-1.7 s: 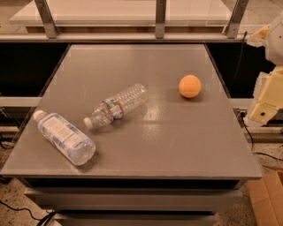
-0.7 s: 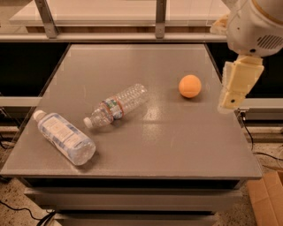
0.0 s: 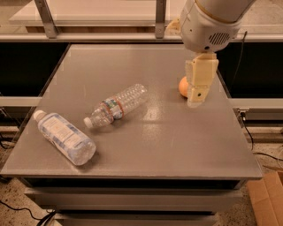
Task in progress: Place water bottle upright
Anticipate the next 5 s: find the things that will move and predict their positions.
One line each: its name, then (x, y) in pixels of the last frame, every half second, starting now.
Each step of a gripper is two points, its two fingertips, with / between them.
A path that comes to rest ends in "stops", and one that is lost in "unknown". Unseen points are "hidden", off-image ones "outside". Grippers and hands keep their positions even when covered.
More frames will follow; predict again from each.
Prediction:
robot gripper: (193, 105)/(166, 32) (173, 111)/(139, 43) (167, 113)/(130, 46) (165, 112)/(125, 46) (155, 111)/(108, 45) (143, 114)/(91, 58) (132, 117)/(75, 71) (128, 122)/(75, 79) (126, 127)/(81, 84) (125, 126)/(89, 88) (121, 120)/(96, 93)

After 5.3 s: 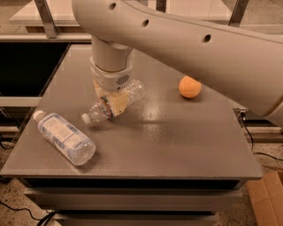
clear water bottle with red-edged label: (115, 102) (113, 97) (112, 87) (109, 77) (103, 68) (101, 66) (99, 64) (98, 61) (97, 59) (96, 57) (93, 56)
robot gripper: (117, 115)/(100, 97) (115, 108)/(99, 91) (116, 97)/(99, 80) (115, 86)/(98, 68) (111, 76)/(94, 56) (108, 75)/(92, 54) (104, 74)/(91, 53) (99, 72)/(92, 49) (96, 69)/(92, 47) (93, 67)/(91, 45) (89, 65)/(90, 44)

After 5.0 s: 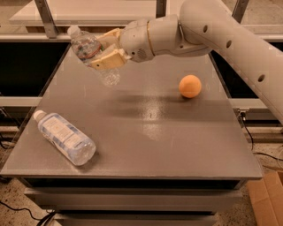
clear water bottle with red-edged label: (93, 56) (90, 56) (89, 57) (88, 58) (88, 60) (86, 61) (86, 62) (85, 63) stops
robot gripper: (89, 65)/(90, 44) (86, 66)/(88, 45) (84, 66)/(87, 45) (83, 67)/(86, 46) (83, 68)/(87, 48) (82, 69)/(85, 49) (81, 70)/(85, 50) (80, 70)/(84, 51) (80, 71)/(84, 52) (79, 72)/(83, 52) (77, 71)/(83, 52)

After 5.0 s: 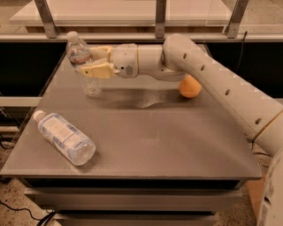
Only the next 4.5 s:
clear water bottle with red-edged label: (84, 64) (85, 65) (88, 63) (89, 62) (89, 62) (90, 62) (90, 62) (94, 61) (103, 60) (113, 60)
robot gripper: (77, 71)/(83, 52) (80, 84)/(91, 44) (82, 87)/(94, 41) (82, 86)/(94, 39) (83, 84)/(93, 35) (83, 81)/(94, 30) (83, 79)/(95, 26) (83, 78)/(96, 24) stops

